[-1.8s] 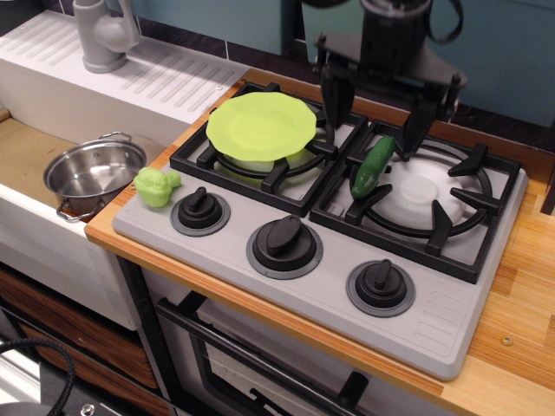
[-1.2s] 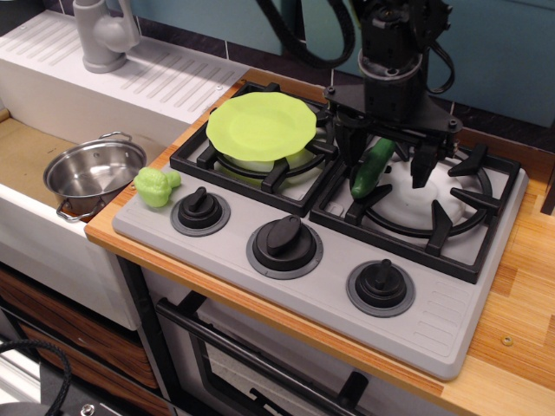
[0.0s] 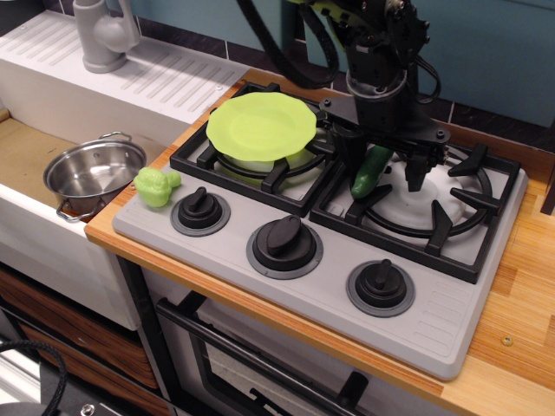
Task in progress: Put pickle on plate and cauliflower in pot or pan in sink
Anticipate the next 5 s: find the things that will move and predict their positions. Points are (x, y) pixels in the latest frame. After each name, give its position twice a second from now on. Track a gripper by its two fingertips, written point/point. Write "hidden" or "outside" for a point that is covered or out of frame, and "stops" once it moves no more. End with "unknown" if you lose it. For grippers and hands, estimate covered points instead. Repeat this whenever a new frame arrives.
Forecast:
dark green pickle: (373, 166) (370, 170) (368, 174) (372, 146) (338, 118) (311, 106) (289, 107) (270, 114) (276, 123) (285, 126) (285, 126)
black robot gripper: (354, 173)/(414, 191) (354, 176)/(398, 190) (354, 179)/(382, 190) (358, 152)/(392, 162) (327, 120)/(357, 132) (301, 106)/(330, 119) (281, 105)/(310, 120) (261, 110)/(292, 125) (254, 118)/(299, 138) (251, 116)/(303, 138) (245, 66)/(298, 88)

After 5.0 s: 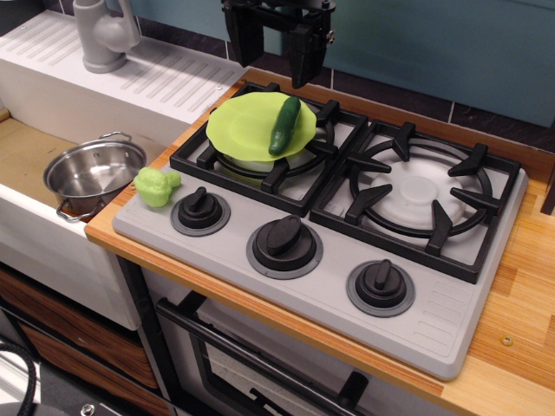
light green cauliflower: (156, 186) (156, 186) (156, 186) (156, 186) (156, 186) (156, 186) (156, 186) (156, 186) (155, 186) (146, 174) (131, 153)
black robot gripper: (245, 66)/(298, 88) (240, 69)/(293, 91) (206, 81)/(260, 105) (175, 94)/(229, 119) (155, 111)/(209, 136) (135, 128)/(190, 153) (121, 143)/(174, 168) (120, 159)/(171, 181) (123, 176)/(174, 197) (121, 171)/(167, 191) (112, 152)/(153, 170)

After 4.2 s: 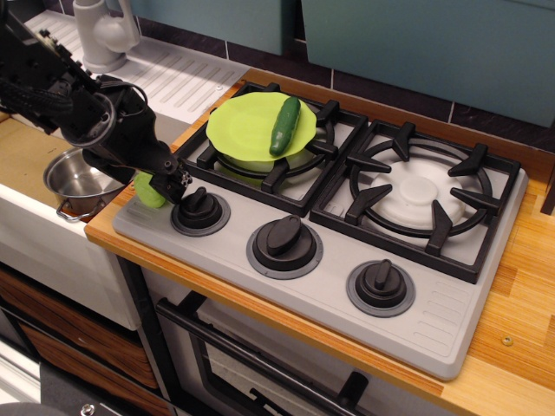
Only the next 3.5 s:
light green cauliflower: (154, 186) (140, 165) (125, 144) (110, 123) (99, 126) (89, 147) (105, 162) (112, 165)
black robot gripper: (126, 183)/(176, 204) (117, 164)/(162, 183) (109, 144)/(147, 162) (101, 125)/(133, 141) (90, 127)/(120, 143) (80, 148)/(110, 163) (75, 157)/(112, 172) (64, 138)/(109, 156)

